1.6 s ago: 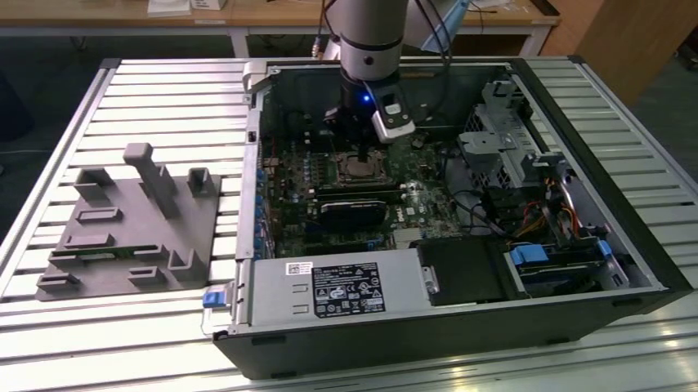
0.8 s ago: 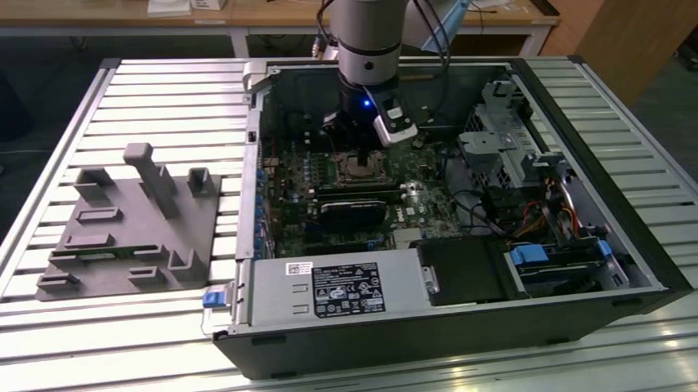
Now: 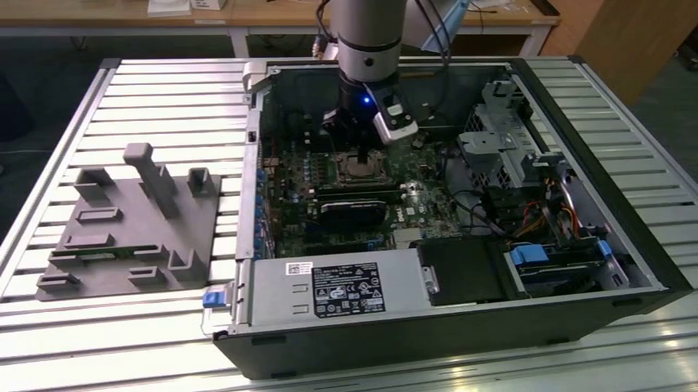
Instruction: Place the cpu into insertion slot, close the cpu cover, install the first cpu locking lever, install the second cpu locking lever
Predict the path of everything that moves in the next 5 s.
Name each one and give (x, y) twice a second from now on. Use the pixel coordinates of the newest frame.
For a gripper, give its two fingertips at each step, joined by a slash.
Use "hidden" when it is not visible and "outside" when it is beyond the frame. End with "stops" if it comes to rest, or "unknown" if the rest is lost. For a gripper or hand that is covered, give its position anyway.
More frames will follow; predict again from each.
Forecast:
gripper: (363, 164)/(363, 164) (363, 160)/(363, 160) (364, 157)/(363, 157) (364, 157)/(363, 157) (364, 157)/(363, 157) (363, 158)/(362, 157) (356, 158)/(356, 158) (346, 158)/(346, 158) (338, 159)/(338, 159) (332, 159)/(332, 159) (329, 159)/(329, 159)

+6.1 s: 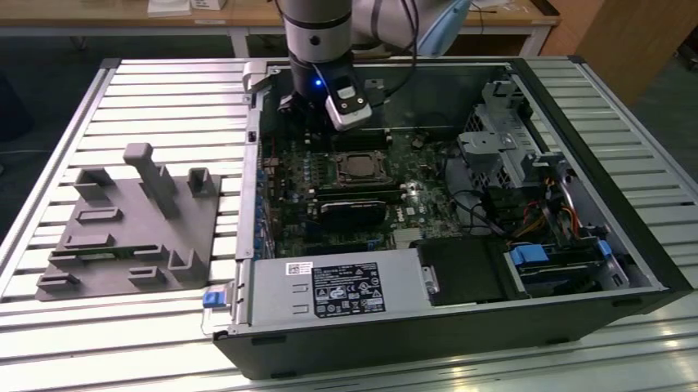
metal cpu locking lever: (330, 139) (330, 139) (330, 139) (331, 139) (331, 139) (331, 138) (337, 138) (354, 145) stops
gripper: (329, 154)/(328, 154) (326, 150)/(326, 150) (323, 146)/(323, 145) (321, 140)/(321, 140) (321, 138)/(320, 138) (325, 137)/(325, 137) (335, 137)/(335, 137) (346, 136)/(346, 136) (350, 136)/(350, 136) stops

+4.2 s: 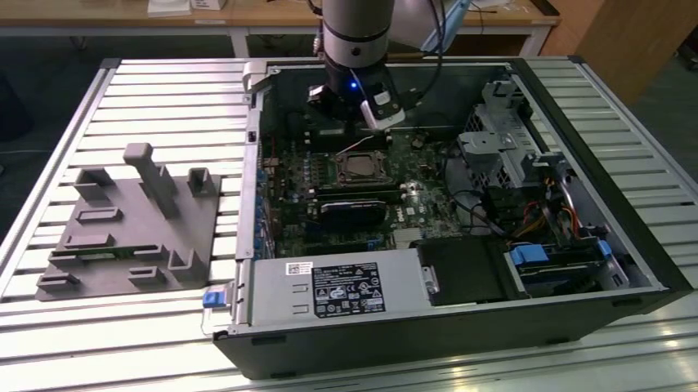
gripper: (350, 136)/(350, 136) (352, 137)/(351, 137) (354, 139)/(354, 139) (356, 141)/(355, 141) (357, 143)/(357, 143) stops

